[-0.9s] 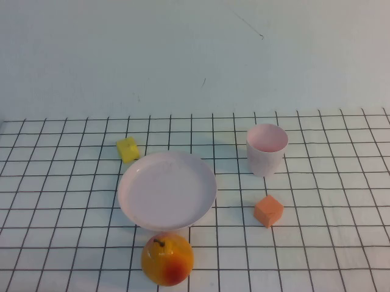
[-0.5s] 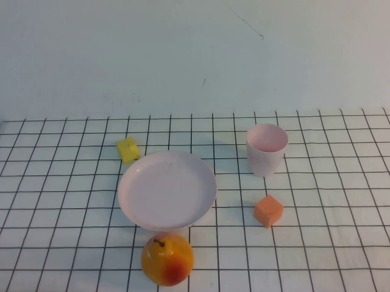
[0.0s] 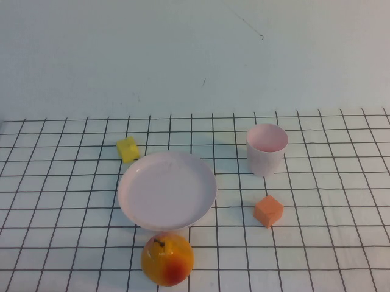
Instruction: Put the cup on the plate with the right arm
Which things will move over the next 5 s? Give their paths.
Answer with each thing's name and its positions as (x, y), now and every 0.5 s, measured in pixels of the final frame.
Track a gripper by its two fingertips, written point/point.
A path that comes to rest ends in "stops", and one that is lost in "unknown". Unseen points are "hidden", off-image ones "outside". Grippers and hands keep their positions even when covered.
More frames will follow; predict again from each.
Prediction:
pink cup: (266, 150) (266, 150) (266, 150) (266, 150) (266, 150) (265, 149) (258, 145) (250, 142) (236, 144) (209, 156) (183, 167)
robot's right gripper: outside outside outside outside outside (284, 107)/(284, 107) (276, 134)/(288, 122) (278, 145)/(279, 144) (217, 147)/(217, 146) (187, 160)/(188, 159) (182, 167)/(184, 163)

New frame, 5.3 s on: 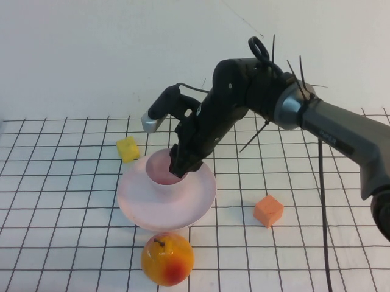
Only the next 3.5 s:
robot's right gripper: (175, 170)/(182, 159) (170, 136)/(181, 118) outside outside outside outside outside outside

